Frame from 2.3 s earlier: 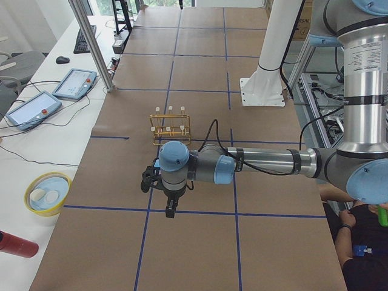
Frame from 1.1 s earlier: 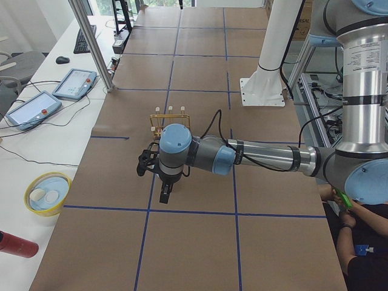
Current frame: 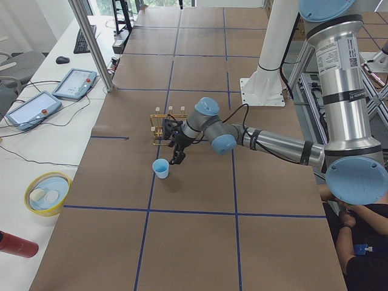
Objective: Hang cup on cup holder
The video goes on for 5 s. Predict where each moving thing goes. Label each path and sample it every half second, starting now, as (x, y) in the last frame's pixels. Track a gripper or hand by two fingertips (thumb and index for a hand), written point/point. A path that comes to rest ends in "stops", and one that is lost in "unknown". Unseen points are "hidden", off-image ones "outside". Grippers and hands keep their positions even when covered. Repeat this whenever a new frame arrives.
human hand on the left: (323, 195)/(324, 201) (324, 196)/(324, 201) (327, 195)/(324, 201) (330, 194)/(324, 201) (330, 192)/(324, 201) stops
robot's left gripper: (171, 164)/(170, 148) (175, 165)/(172, 149) (176, 173)/(172, 157) (172, 172)/(168, 157) (169, 173)/(165, 159) (165, 174)/(161, 160) (164, 177)/(160, 163) (163, 177)/(159, 164) (163, 179)/(159, 166) (162, 181)/(158, 168) (155, 173)/(152, 162)

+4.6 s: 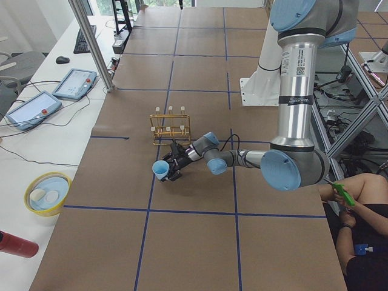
light blue cup: (161, 170) (159, 165) (158, 160) (164, 140) (166, 128) (168, 119) (169, 110) (170, 110) (171, 114) (172, 116) (173, 118)
human hand on the left: (331, 189)/(325, 201) (331, 191)/(325, 201) (330, 194)/(325, 201) (325, 195)/(324, 201) (325, 195)/(324, 201) (327, 195)/(324, 201) (329, 194)/(324, 201) (330, 192)/(325, 201) (331, 189)/(325, 201) stops
robot's left gripper: (161, 181)/(158, 168) (154, 172)/(151, 161) (157, 171)/(154, 158) (162, 150)/(159, 135) (168, 125)/(162, 114) (169, 106)/(162, 103) (169, 102)/(161, 105) (170, 107)/(163, 114) (169, 110)/(164, 119) (171, 112)/(166, 121) (172, 114)/(167, 124)

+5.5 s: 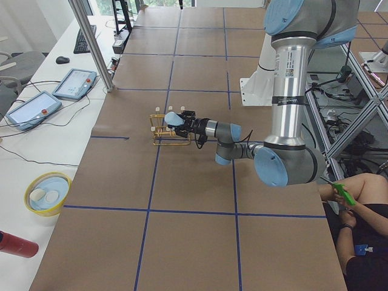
light blue cup: (174, 121) (178, 127) (182, 132) (182, 133) (182, 134) (182, 135) (182, 135) (182, 135) hidden hidden hidden
robot's left gripper: (172, 116)/(168, 126) (173, 116)/(169, 126) (176, 115)/(169, 128) (176, 114)/(170, 127) (180, 114)/(173, 128) (183, 111)/(175, 123) (178, 112)/(168, 118) (174, 121)/(163, 119) (169, 133)/(158, 122) (161, 152)/(152, 135) (158, 175)/(151, 155)

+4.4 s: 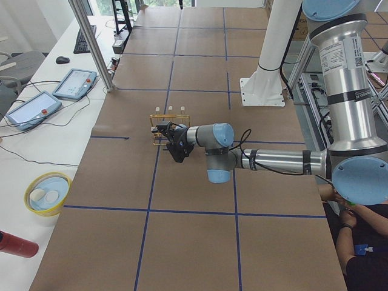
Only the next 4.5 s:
robot's left gripper: (163, 148)/(153, 132) (157, 172)/(150, 152) (160, 192)/(155, 172) (172, 217)/(171, 196) (180, 221)/(184, 200) (183, 212)/(188, 190) (187, 207)/(191, 185) (194, 211)/(197, 189) stops

